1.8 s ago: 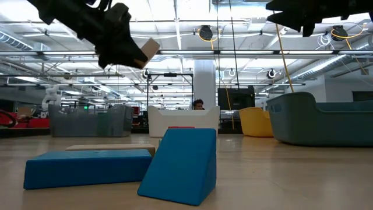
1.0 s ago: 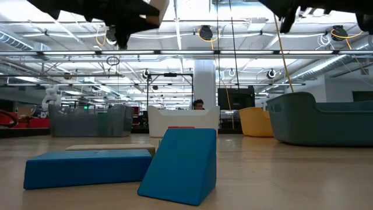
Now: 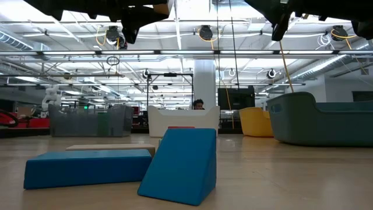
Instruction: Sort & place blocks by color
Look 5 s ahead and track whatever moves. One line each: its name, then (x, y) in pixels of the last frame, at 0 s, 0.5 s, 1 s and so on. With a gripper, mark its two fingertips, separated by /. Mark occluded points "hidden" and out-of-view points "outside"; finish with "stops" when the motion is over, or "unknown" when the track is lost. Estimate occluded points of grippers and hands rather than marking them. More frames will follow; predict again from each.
natural wooden block: (164, 2) (168, 10) (172, 17) (183, 21) (189, 14) (188, 11) (191, 13) (207, 23) (224, 33) (251, 64) (267, 82)
robot's left gripper: (168, 13)/(166, 1) (169, 14)/(168, 4) (171, 30)/(172, 22) (187, 35)/(188, 27) (191, 28)/(192, 18) (192, 24)/(192, 14) (192, 23)/(192, 11) (191, 30)/(191, 11) (184, 53)/(188, 40) (165, 51)/(171, 48) (146, 14)/(154, 10)
robot's right gripper: outside/(245, 1) outside/(245, 0) (240, 16)/(244, 28) (230, 7)/(229, 25) (208, 7)/(208, 23) outside/(190, 14) (189, 3)/(189, 12) (193, 7)/(193, 16) (223, 29)/(225, 34) (250, 64)/(254, 64) (265, 89)/(270, 92)

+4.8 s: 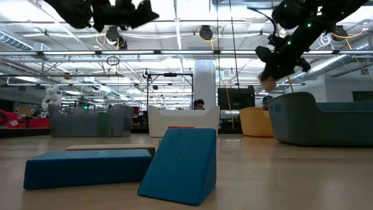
robot's left gripper: (152, 19)/(159, 16) (147, 24)/(154, 20) (161, 39)/(166, 33) (169, 34)/(170, 19) (157, 56)/(156, 41) (160, 92)/(155, 88) (164, 86)/(161, 77) (147, 70)/(142, 56) (115, 76)/(112, 58) (103, 77)/(95, 59) (96, 75)/(86, 54)
robot's right gripper: (263, 79)/(268, 81) (270, 102)/(276, 105) (271, 119)/(279, 121) (257, 70)/(262, 73) (248, 32)/(250, 40) (241, 46)/(243, 55) (222, 41)/(224, 52) (195, 36)/(202, 57) (185, 40)/(195, 61) (166, 72)/(181, 89) (166, 74)/(184, 89)

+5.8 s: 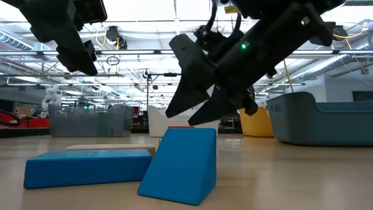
red block: (181, 136) (181, 135) (181, 134) (177, 111) (238, 67) (309, 97) hidden hidden hidden hidden hidden
robot's left gripper: (95, 74)/(83, 54) (95, 74)/(82, 54) (95, 74)/(82, 54) (95, 75)/(82, 55) (112, 65)/(104, 45) (138, 49)/(137, 31) (144, 57)/(147, 42) (144, 58)/(148, 44) (144, 58)/(148, 44) (157, 72)/(161, 60) (170, 99)/(173, 95)
robot's right gripper: (169, 111)/(190, 120) (171, 118)/(192, 125) (170, 137)/(184, 140) (166, 109)/(176, 114) (231, 64)/(236, 67) (300, 100)/(304, 101) (318, 132)/(324, 136) (309, 111)/(314, 120) (273, 32)/(273, 48) outside/(263, 16) (264, 6)/(262, 21)

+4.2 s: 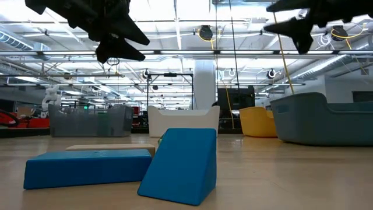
green triangular block: (168, 141) (168, 141) (168, 141) (168, 141) (168, 141) (168, 141) (168, 139) (192, 113) (191, 76) (129, 79) (101, 105)
robot's left gripper: (145, 59)/(149, 44) (167, 85)/(169, 78) (169, 103)/(170, 100) (176, 101)/(167, 105) (179, 118)/(166, 122) (181, 138)/(167, 144) (182, 138)/(175, 140) (200, 115)/(198, 114) (203, 68)/(205, 65) (134, 77)/(138, 76) (100, 109)/(107, 110)
robot's right gripper: (267, 10)/(265, 27) (264, 6)/(262, 21) stops

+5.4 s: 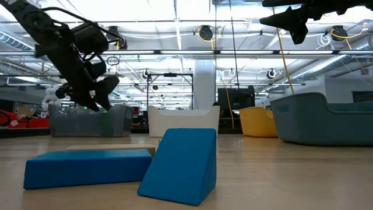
robot's left gripper: (100, 110)/(111, 109) (118, 79)/(126, 70) (125, 54)/(131, 39) (87, 68)/(94, 43) outside outside outside outside (2, 106)/outside outside outside

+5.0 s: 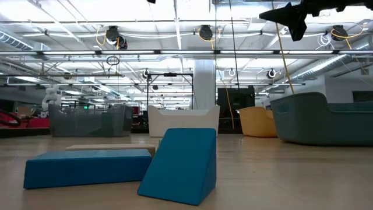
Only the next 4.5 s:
red block: hidden (214, 1) (221, 0) (221, 0) (221, 1) (221, 2) (222, 3) (223, 2) stops
robot's right gripper: outside/(261, 15) outside outside outside outside outside outside/(235, 2) outside/(232, 7) outside/(228, 10) outside/(215, 13)

